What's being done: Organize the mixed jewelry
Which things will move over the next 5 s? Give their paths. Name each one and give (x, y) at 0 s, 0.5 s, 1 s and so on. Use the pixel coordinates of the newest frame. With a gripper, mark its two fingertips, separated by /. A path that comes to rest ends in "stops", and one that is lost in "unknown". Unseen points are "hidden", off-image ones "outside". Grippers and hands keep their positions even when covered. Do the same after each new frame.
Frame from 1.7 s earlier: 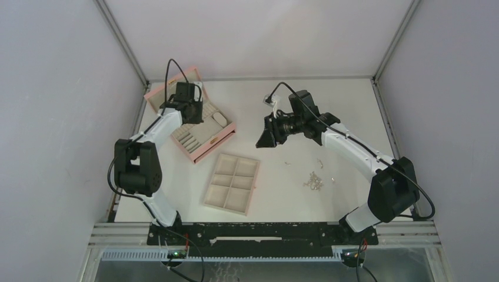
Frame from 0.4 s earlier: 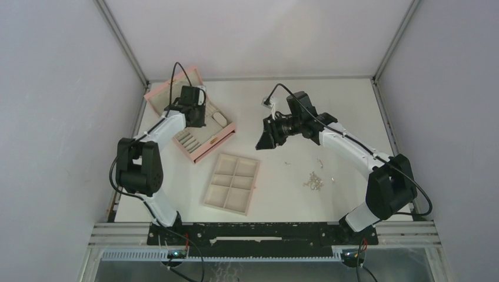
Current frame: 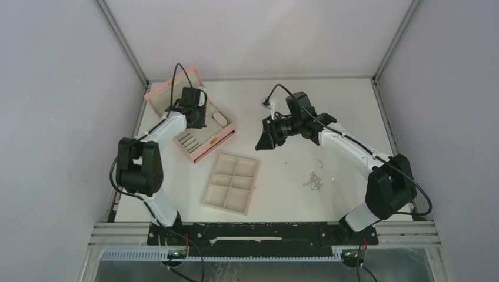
robot's left gripper: (200, 125)/(200, 125) (198, 126)/(202, 126) (193, 117)/(200, 118) (199, 113)/(207, 113) (226, 132)/(234, 134) (224, 131)/(232, 132) (224, 132)/(232, 133) (223, 132)/(231, 134) (223, 132)/(231, 134) (220, 130)/(232, 131) (219, 130)/(232, 131)
robot's right gripper: (255, 148)/(259, 145) (256, 148)/(259, 145) (261, 143)/(266, 140) (313, 130)/(323, 136) (308, 157)/(317, 161) (318, 155)/(326, 157) (318, 160)/(321, 160) (316, 161)/(323, 163) (318, 164)/(318, 164) (312, 159)/(312, 159) (314, 160)/(320, 161)

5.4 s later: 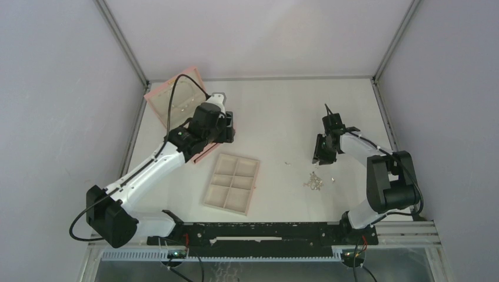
small silver dangling earring: (316, 164) (312, 164) (308, 163) (296, 152) (282, 139) (278, 136) (275, 134) (272, 132) (270, 129) stops
robot's left gripper: (220, 131)/(233, 132) (223, 131)/(236, 132) (226, 131)/(239, 133) (240, 134)/(252, 136) (256, 140)/(266, 144) (259, 137)/(269, 141) (263, 129)/(270, 130) (265, 133)/(271, 134) (265, 130)/(268, 131) stops
robot's right gripper: (314, 162)/(319, 163) (312, 165)/(315, 166) (311, 162)/(311, 162) (290, 151)/(290, 151) (281, 137)/(281, 137) (280, 131)/(280, 131) (276, 130)/(276, 130) (272, 129)/(272, 129) (271, 126)/(271, 126) stops

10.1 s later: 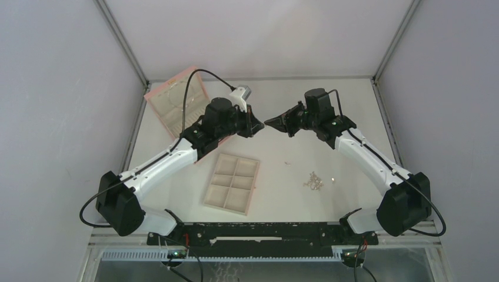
small silver dangling earring: (265, 125) (266, 140) (267, 158) (267, 158) (267, 158) (272, 156) (278, 154) (283, 155) (287, 157) stops
robot's left gripper: (264, 125)/(264, 125) (264, 125)/(264, 125) (254, 131)/(254, 131) (235, 131)/(236, 131) (233, 135)/(235, 135) (235, 136)/(237, 136) stops
robot's right gripper: (266, 123)/(266, 123) (264, 121)/(266, 127) (275, 122)/(281, 129) (266, 150)/(275, 151) (264, 152)/(270, 152) (271, 155)/(274, 155) (285, 152)/(286, 152) (289, 153)/(291, 153) stops

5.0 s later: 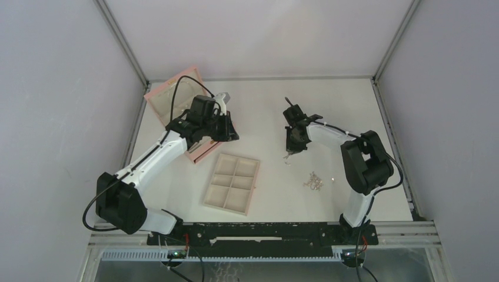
small silver dangling earring: (287, 157) (279, 157) (267, 163) (267, 163) (267, 163) (270, 165) (271, 166) (271, 166) (272, 165) (275, 164) (277, 164)
robot's left gripper: (237, 137)/(238, 137) (237, 137)/(238, 137) (239, 137)/(241, 137) (245, 139)/(247, 139) (243, 138)/(245, 138) (243, 138)/(245, 138) (244, 138)/(246, 138) (245, 138)/(246, 138) (245, 138)/(246, 138) (246, 139)/(248, 139) (256, 147)/(259, 147)
robot's right gripper: (292, 152)/(292, 152) (290, 144)/(290, 144) (277, 150)/(282, 150) (268, 157)/(274, 157) (269, 163)/(274, 162) (270, 164)/(275, 163) (270, 165)/(276, 164) (267, 163)/(273, 161) (272, 161)/(277, 160) (276, 161)/(280, 160) (289, 139)/(297, 140)

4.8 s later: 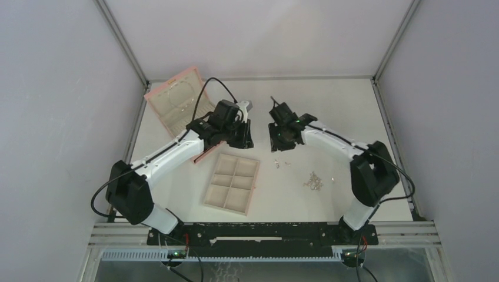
robot's left gripper: (250, 145)/(253, 145) (280, 156)/(282, 157) (281, 163)/(283, 165) (279, 165)/(280, 166) (279, 166)/(280, 167) (279, 166)/(279, 166) (278, 165)/(278, 165) (277, 152)/(278, 153) (278, 160)/(283, 162) (277, 163)/(279, 164) (274, 160)/(274, 160)
robot's right gripper: (274, 150)/(282, 149) (312, 145)/(320, 148) stops

